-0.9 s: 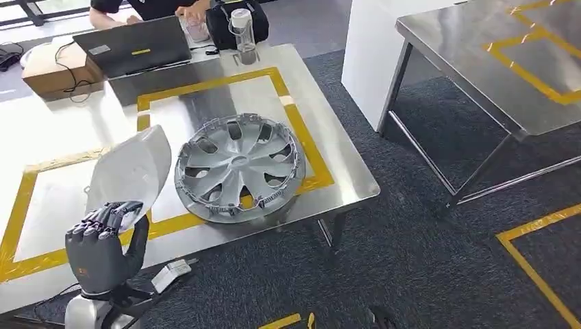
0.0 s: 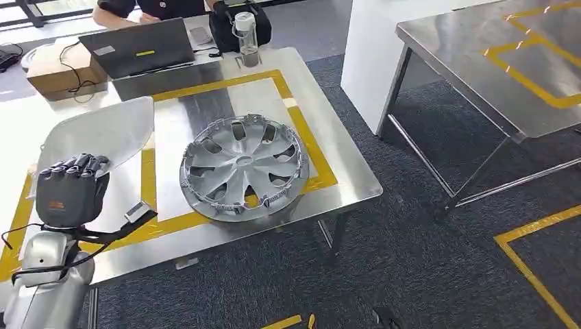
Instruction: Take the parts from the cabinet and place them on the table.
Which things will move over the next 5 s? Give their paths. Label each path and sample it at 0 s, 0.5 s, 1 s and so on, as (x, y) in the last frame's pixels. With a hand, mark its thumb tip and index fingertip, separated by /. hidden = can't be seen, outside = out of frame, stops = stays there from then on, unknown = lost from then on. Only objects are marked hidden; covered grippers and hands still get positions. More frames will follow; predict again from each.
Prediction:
white curved plastic part: (93, 145) (66, 135) (39, 125) (20, 161) (6, 209) (6, 213) (6, 214) (22, 197) (30, 173) (53, 145) (77, 117)
left robot hand: (105, 173)/(103, 159) (66, 163)/(65, 147) (26, 154)/(26, 135) (7, 158)/(2, 115) (26, 158)/(0, 111) (33, 146)/(0, 102) (45, 144)/(13, 96) (58, 147)/(29, 100) (69, 149)/(42, 104) (67, 152)/(39, 107) (64, 155)/(37, 111)

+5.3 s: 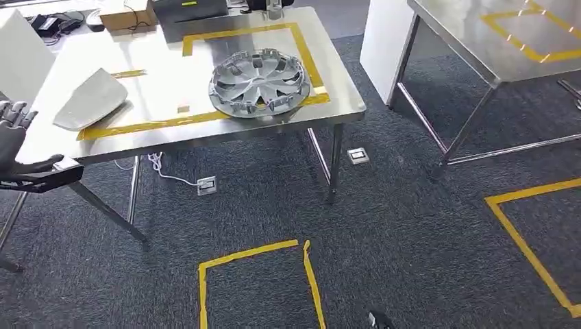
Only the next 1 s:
white curved plastic part: (91, 100) (106, 86) (111, 74)
left robot hand: (63, 157)/(35, 113) (60, 158)/(33, 116) (41, 175)/(24, 143)

